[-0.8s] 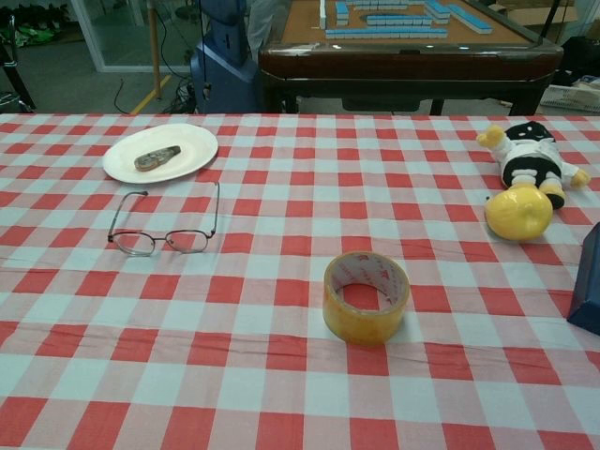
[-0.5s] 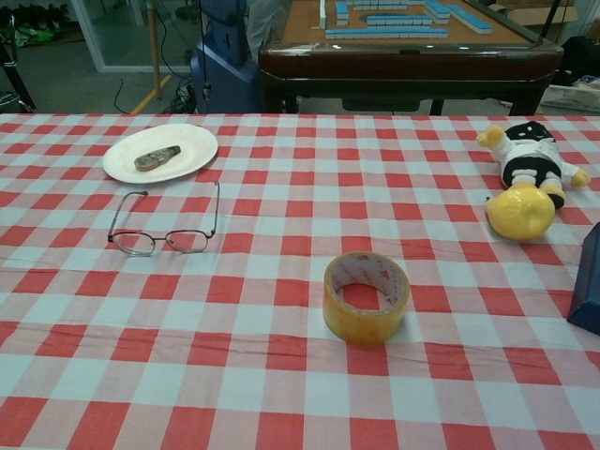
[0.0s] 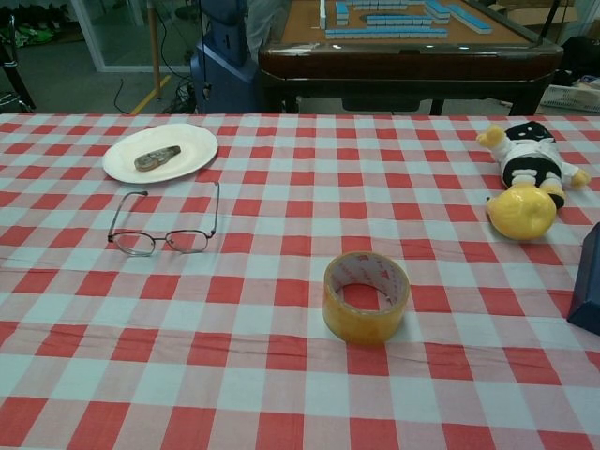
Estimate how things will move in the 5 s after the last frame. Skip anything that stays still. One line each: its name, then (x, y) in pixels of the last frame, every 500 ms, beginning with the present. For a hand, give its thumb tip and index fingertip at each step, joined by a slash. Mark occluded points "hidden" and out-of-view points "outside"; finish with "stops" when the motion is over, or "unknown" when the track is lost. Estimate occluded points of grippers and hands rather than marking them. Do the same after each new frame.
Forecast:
thin-framed eyeglasses: (165, 224) (165, 224) (165, 224) (164, 223) (145, 229) (119, 238) (119, 238) (120, 238) (140, 245) (157, 254) (157, 258)
left robot hand: outside (27, 210)/(80, 143) (118, 230)/(170, 185) (132, 257)/(183, 222) (118, 280)/(170, 250) (61, 282)/(119, 245) (21, 264)/(62, 213) (6, 246)/(50, 188) (67, 264)/(119, 208) (118, 299)/(170, 244) (108, 295)/(159, 242)

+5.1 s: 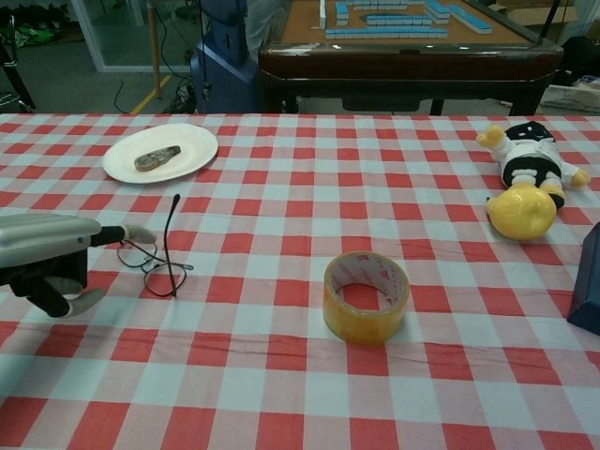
left robot hand: (105, 292)/(156, 239) (103, 306)/(155, 251) (105, 272)/(158, 215) (107, 245)/(167, 179) (119, 251)/(192, 178) (144, 305)/(221, 235) (126, 299)/(188, 238) (118, 296)/(166, 247) (103, 287)/(153, 236) (85, 302)/(137, 248) (88, 307)/(140, 252)

